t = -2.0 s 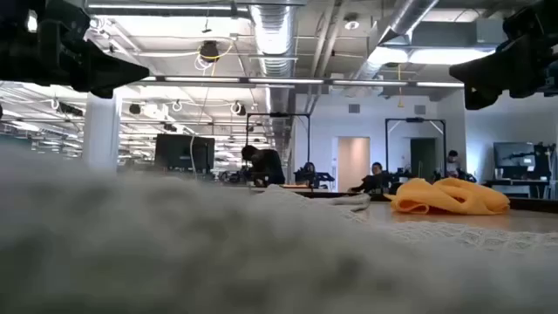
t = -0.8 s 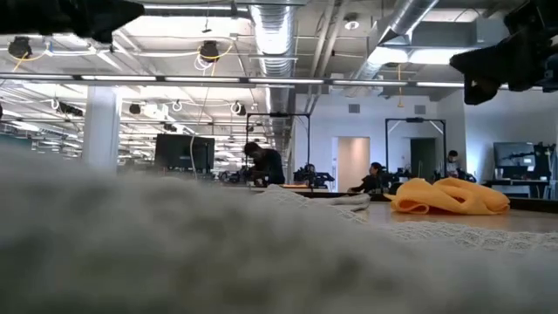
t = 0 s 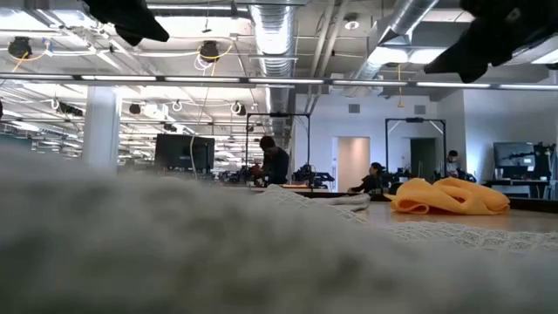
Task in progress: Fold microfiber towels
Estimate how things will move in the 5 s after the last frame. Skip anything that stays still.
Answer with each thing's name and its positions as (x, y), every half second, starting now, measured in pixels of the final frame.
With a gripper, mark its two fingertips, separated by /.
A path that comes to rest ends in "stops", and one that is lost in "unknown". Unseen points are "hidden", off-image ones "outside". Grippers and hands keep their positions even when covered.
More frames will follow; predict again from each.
robot's left gripper: (169, 37)/(169, 37) (180, 48)/(180, 48) (184, 49)/(184, 49) (184, 50)/(184, 50) (184, 49)/(184, 49) (183, 49)/(183, 49) (183, 49)/(183, 49) (181, 52)/(181, 52) (180, 53)/(180, 53) (177, 57)/(177, 57) (177, 57)/(177, 57)
robot's right gripper: (425, 70)/(424, 70) (396, 81)/(396, 82) (366, 125)/(367, 125) (334, 143)/(338, 145) (347, 180)/(355, 180) (352, 195)/(358, 194) (352, 193)/(358, 195) (353, 204)/(359, 204) (351, 194)/(352, 195) (347, 193)/(347, 193) (347, 195)/(348, 193)

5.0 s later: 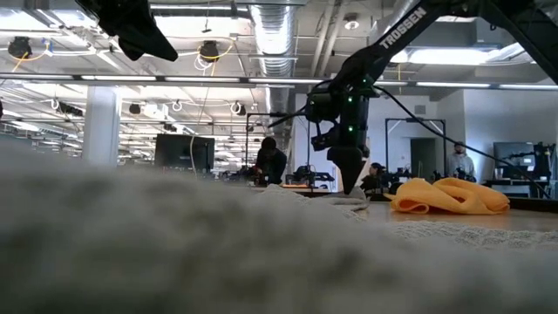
gray waffle-weave towel: (305, 198) (305, 199) (305, 199) (305, 197) (304, 187) (303, 180) (301, 178) (298, 175) (293, 172) (289, 166) (287, 159)
robot's left gripper: (177, 57)/(177, 57) (177, 58)/(177, 58) (176, 59)/(176, 59) (182, 65)/(182, 65) (214, 92)/(214, 91) (243, 131)/(241, 137) (267, 164)/(267, 172) (277, 165)/(281, 172) (276, 164)/(281, 169) (272, 164)/(278, 169) (256, 179)/(261, 185)
robot's right gripper: (347, 195)/(348, 193) (350, 196)/(352, 194) (352, 202)/(354, 201) (346, 194)/(346, 194) (333, 150)/(333, 150) (329, 140)/(329, 140) (319, 137)/(319, 137) (308, 133)/(308, 133) (301, 130)/(301, 130) (288, 106)/(288, 106) (289, 91)/(289, 91)

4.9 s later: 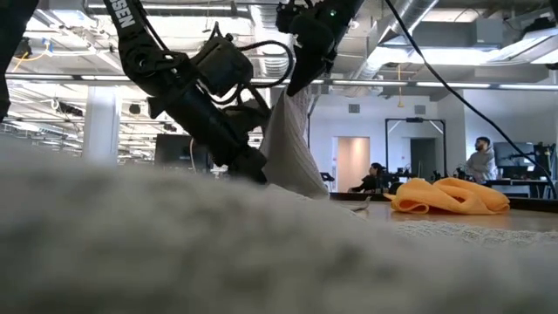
gray waffle-weave towel: (288, 160) (285, 158) (278, 157) (262, 159) (255, 177) (248, 188) stops
robot's left gripper: (259, 175)/(265, 182) (252, 183)/(252, 184) (235, 161)/(235, 161) (205, 149)/(205, 149) (178, 197)/(178, 197) (164, 203)/(164, 203) (157, 204)/(157, 204) stops
robot's right gripper: (289, 94)/(289, 94) (291, 90)/(291, 90) (326, 108)/(326, 108) (317, 131)/(317, 131) (332, 161)/(332, 161) (326, 153)/(318, 152) (281, 133)/(278, 131) (281, 143)/(279, 142) (271, 185)/(268, 179) (269, 191)/(266, 185) (279, 192)/(279, 192)

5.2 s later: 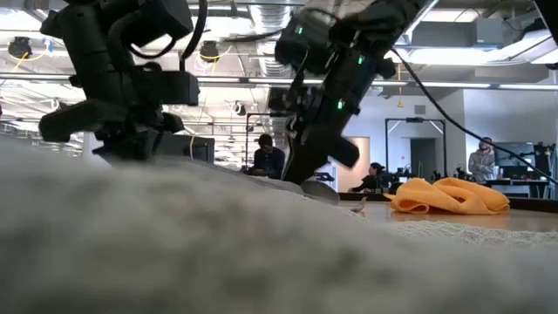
gray waffle-weave towel: (248, 188) (231, 164) (249, 120) (256, 113) (263, 120) (266, 134) (266, 142) (266, 150) (266, 159) (266, 167) (266, 175)
robot's left gripper: (162, 197)/(162, 197) (182, 128)/(182, 128) (196, 44)/(196, 44) (202, 27)/(202, 27) (211, 44)/(211, 44) (191, 91)/(191, 91) (149, 132)/(149, 132) (117, 118)/(117, 118) (139, 133)/(139, 133) (160, 145)/(160, 145) (170, 159)/(170, 159)
robot's right gripper: (280, 185)/(280, 185) (300, 110)/(300, 110) (323, 67)/(323, 67) (335, 32)/(335, 32) (341, 42)/(341, 42) (372, 96)/(372, 96) (407, 101)/(407, 101) (428, 96)/(428, 96) (378, 122)/(378, 122) (362, 139)/(362, 139) (356, 152)/(356, 152)

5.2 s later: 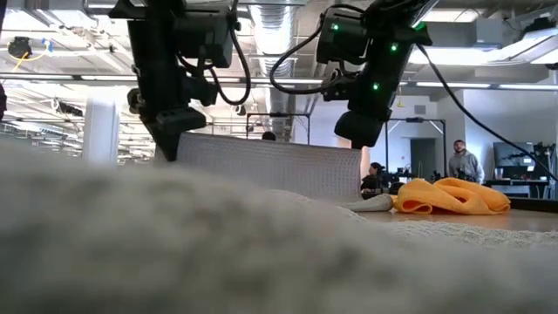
gray waffle-weave towel: (266, 179) (268, 188) (270, 196) stops
robot's left gripper: (171, 159)/(171, 159) (176, 159)/(178, 162) (177, 151)/(182, 160) (177, 150)/(182, 158) (215, 158)/(211, 165) (219, 182)/(215, 194) (220, 180)/(221, 191) (215, 191)/(219, 199) stops
robot's right gripper: (354, 152)/(354, 152) (348, 156)/(351, 149) (346, 158)/(351, 146) (345, 162)/(351, 152) (342, 161)/(348, 152) (341, 161)/(347, 151) (339, 160)/(345, 151) (338, 165)/(341, 158) (338, 181)/(330, 175) (355, 201)/(345, 189) (341, 194)/(337, 181)

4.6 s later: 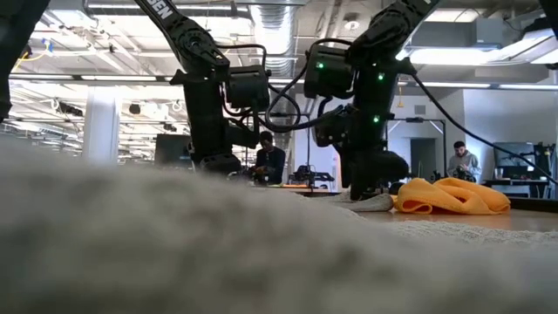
gray waffle-weave towel: (270, 198) (270, 198) (270, 199) (270, 199) (270, 198) (270, 197) (268, 189) (257, 173) (243, 162) (228, 172) (218, 167)
robot's left gripper: (216, 194)/(220, 201) (216, 194)/(220, 201) (213, 193)/(218, 200) (225, 145)/(229, 150) (213, 87)/(213, 89) (197, 82)/(198, 84) (184, 78)/(183, 80) (182, 76)/(182, 77) (182, 76)/(182, 77) (180, 77)/(179, 79) (177, 78)/(177, 80)
robot's right gripper: (353, 199)/(344, 187) (334, 190)/(331, 178) (330, 169)/(330, 154) (341, 150)/(332, 142) (382, 208)/(363, 198) (377, 208)/(370, 200) (336, 176)/(335, 176) (256, 125)/(256, 125) (242, 104)/(242, 104) (216, 129)/(216, 129) (197, 119)/(199, 118)

